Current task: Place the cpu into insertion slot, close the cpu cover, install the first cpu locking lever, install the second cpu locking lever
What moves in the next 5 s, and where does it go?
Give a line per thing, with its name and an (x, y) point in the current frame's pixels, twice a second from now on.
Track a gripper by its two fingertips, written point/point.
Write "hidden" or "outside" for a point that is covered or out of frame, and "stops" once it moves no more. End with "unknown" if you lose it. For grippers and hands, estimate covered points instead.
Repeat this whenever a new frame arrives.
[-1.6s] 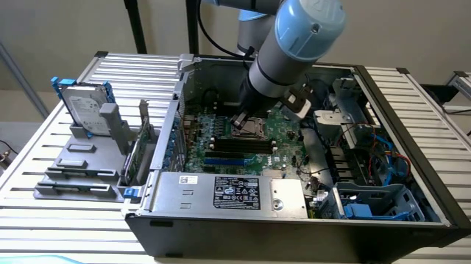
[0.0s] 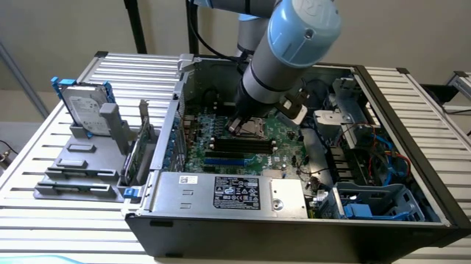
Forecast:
gripper: (235, 127)/(235, 127) (234, 130)/(234, 130) (231, 132)/(232, 131) (230, 133)/(230, 133) (229, 134)/(230, 133) stops

